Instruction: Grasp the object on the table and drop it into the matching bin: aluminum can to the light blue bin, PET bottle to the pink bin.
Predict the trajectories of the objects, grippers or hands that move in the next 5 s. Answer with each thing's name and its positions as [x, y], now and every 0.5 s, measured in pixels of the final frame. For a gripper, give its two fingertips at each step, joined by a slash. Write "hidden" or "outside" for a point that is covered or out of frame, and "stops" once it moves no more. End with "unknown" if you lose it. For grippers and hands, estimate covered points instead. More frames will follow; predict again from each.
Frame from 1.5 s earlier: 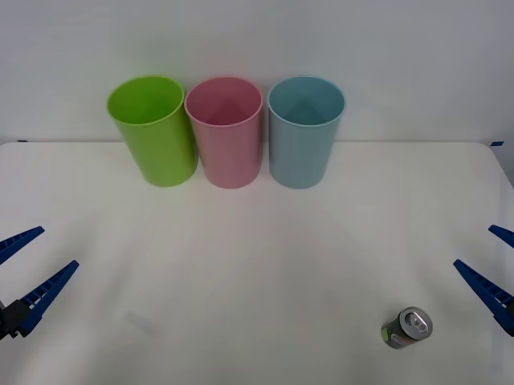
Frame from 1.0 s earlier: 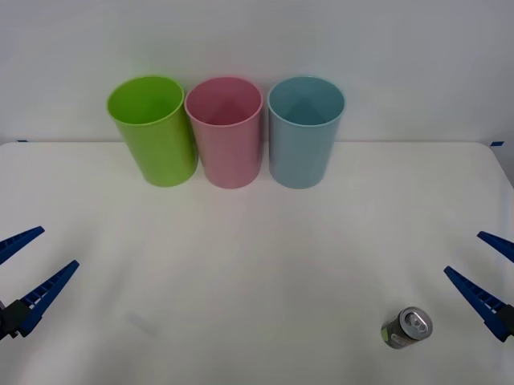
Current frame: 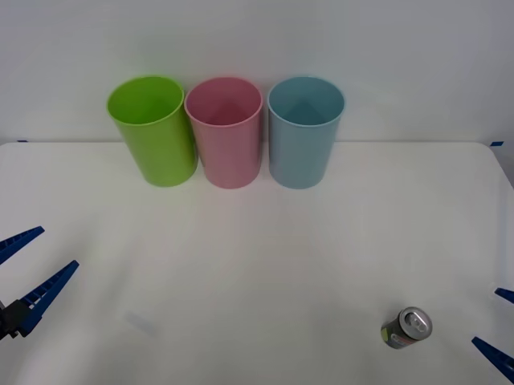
black Pepsi can: [406, 328] [406, 328] [406, 328] [406, 328] [406, 328] [406, 328] [406, 328] [404, 328] [400, 317] [400, 290] [400, 262]
robot's right gripper: [476, 335]/[497, 291] [483, 366]/[505, 315] outside/[486, 333] [436, 376]/[456, 327] [402, 360]/[426, 316] [377, 348]/[402, 306] [366, 343]/[391, 301] [368, 337]/[388, 305] [378, 319]/[379, 317] [379, 305]/[381, 302] [379, 264]/[381, 261]

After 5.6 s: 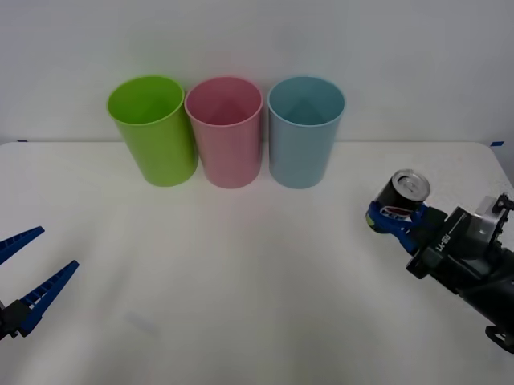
black Pepsi can: [398, 202] [386, 141] [360, 105] [334, 74] [323, 83] [311, 93] [301, 102] hidden hidden hidden hidden
robot's right gripper: [374, 198]/[376, 196] [364, 136]/[367, 134] [344, 83]/[347, 82] [319, 67]/[322, 66] [301, 53]/[304, 53] [298, 54]/[301, 53] [284, 57]/[320, 50] [295, 75]/[340, 62] [313, 109]/[357, 90] [342, 171]/[383, 142] [378, 233]/[416, 191]

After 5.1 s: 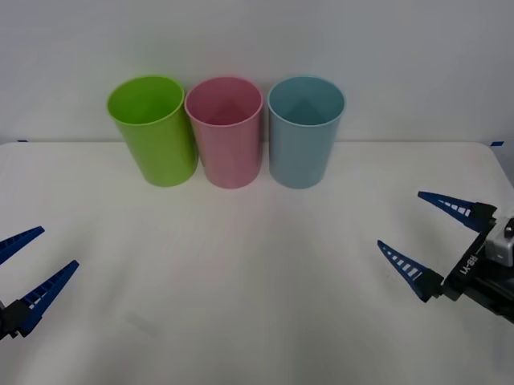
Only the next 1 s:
robot's right gripper: [383, 241]/[420, 197] [422, 289]/[456, 240] [444, 316]/[478, 266]

